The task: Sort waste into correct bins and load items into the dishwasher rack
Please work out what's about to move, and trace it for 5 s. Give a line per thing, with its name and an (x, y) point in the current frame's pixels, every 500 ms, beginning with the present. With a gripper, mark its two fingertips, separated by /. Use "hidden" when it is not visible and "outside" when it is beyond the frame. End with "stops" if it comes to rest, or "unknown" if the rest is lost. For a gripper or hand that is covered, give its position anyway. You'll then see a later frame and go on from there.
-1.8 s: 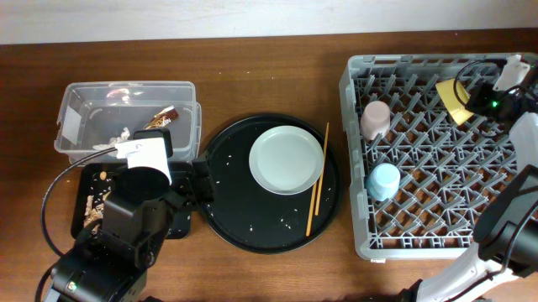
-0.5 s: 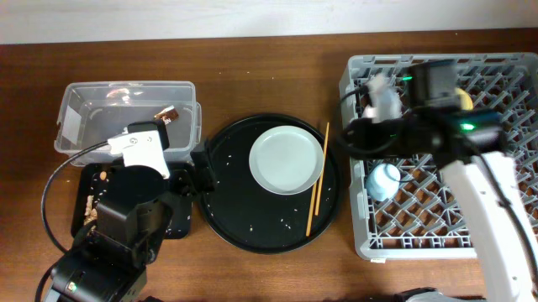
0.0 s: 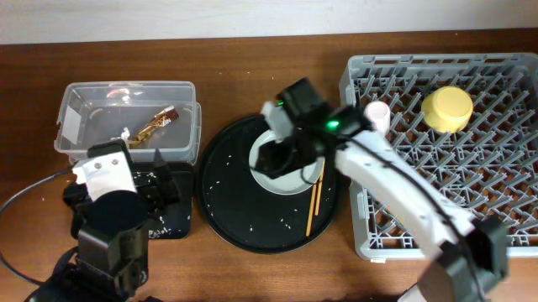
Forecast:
pale grey plate: (287, 160) (287, 160) (287, 160) (284, 157) (281, 150) (291, 142) (380, 109) (429, 104) (419, 112) (418, 117) (411, 110)
wooden chopstick: (322, 169) (322, 169) (322, 169) (319, 167) (313, 165) stops
wooden chopstick: (314, 190) (314, 190) (314, 190) (312, 188) (308, 186) stops
robot's right gripper: (258, 169)/(273, 163) (238, 174)/(252, 166) (240, 171)/(253, 164) (250, 175)/(254, 173) (248, 171)/(248, 171) (241, 152)/(242, 152) (368, 102)/(368, 102) (428, 90)/(428, 90) (420, 98)/(420, 98) (427, 100)/(427, 101) (428, 95)/(435, 97)

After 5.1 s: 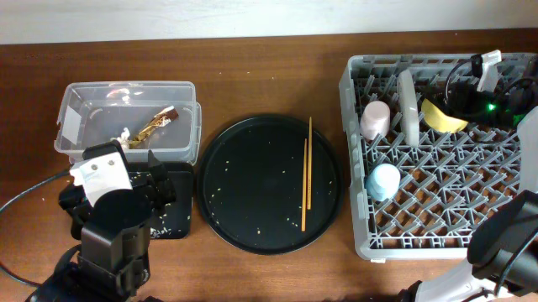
robot's right gripper: (427, 95)/(436, 97) (434, 80)/(446, 85) (357, 122)/(374, 121) (311, 141)/(340, 143) (310, 157)/(325, 159) (304, 162)/(318, 162) (302, 153)/(313, 153) (303, 155)/(312, 155) (308, 154)/(315, 154) stops

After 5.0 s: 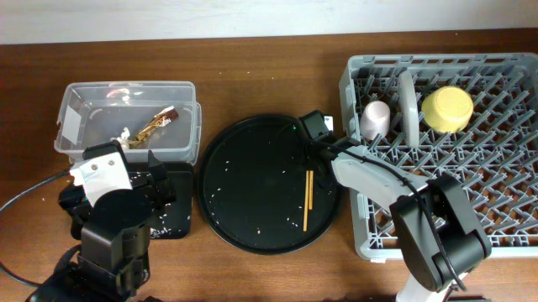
wooden chopstick: (312, 164) (313, 164) (327, 155) (416, 174) (451, 161) (447, 160) (428, 166) (424, 167) stops
robot's right gripper: (311, 154)/(314, 154) (312, 156)/(314, 156) (320, 148)/(320, 148) (417, 167)/(417, 167) (450, 149)/(451, 149) (444, 145)/(451, 144) (444, 137)/(460, 137) (372, 140)/(386, 143) (310, 160)/(322, 161) (297, 173)/(306, 174) (297, 180)/(306, 181)

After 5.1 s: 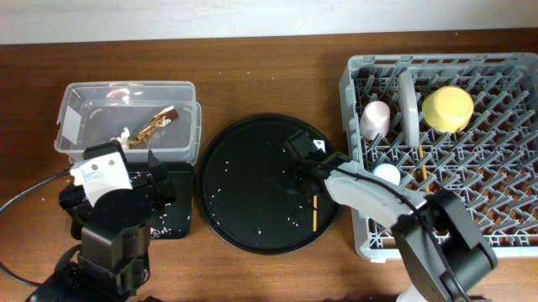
wooden chopstick: (315, 185) (315, 185) (315, 185) (339, 174) (380, 155) (447, 149) (449, 143) (441, 141) (447, 141) (432, 149) (433, 155)
robot's right gripper: (297, 181)/(307, 181) (307, 177)/(317, 178) (311, 182)/(317, 182) (313, 182)/(314, 182) (324, 147)/(325, 147) (452, 149)/(452, 149) (444, 141)/(444, 141) (447, 144)/(447, 144) (444, 140)/(444, 140) (435, 141)/(448, 142) (415, 115)/(450, 124)

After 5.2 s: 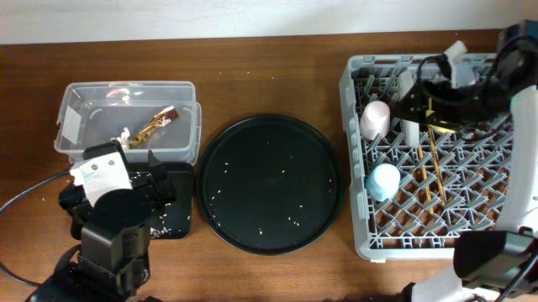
robot's left gripper: (91, 171)/(150, 153) (91, 171)/(150, 153) (91, 171)/(150, 154) (91, 171)/(150, 154) (91, 171)/(150, 154) (90, 171)/(149, 153) (90, 171)/(149, 153) (90, 171)/(149, 153) (90, 171)/(149, 153) (90, 171)/(149, 153) (81, 186)/(141, 167)
robot's right gripper: (392, 112)/(424, 120) (387, 113)/(418, 119) (410, 136)/(456, 128) (458, 230)/(536, 221) (456, 222)/outside (387, 181)/(443, 162) (374, 181)/(421, 170) (375, 186)/(420, 180) stops

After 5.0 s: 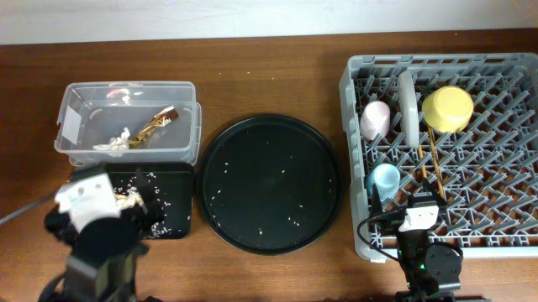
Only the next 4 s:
robot's left gripper: (79, 190)/(139, 171) (125, 194)/(174, 183) (177, 184)/(218, 185) (177, 194)/(216, 195) (160, 194)/(201, 194) (150, 191)/(195, 193) (145, 191)/(190, 193) stops

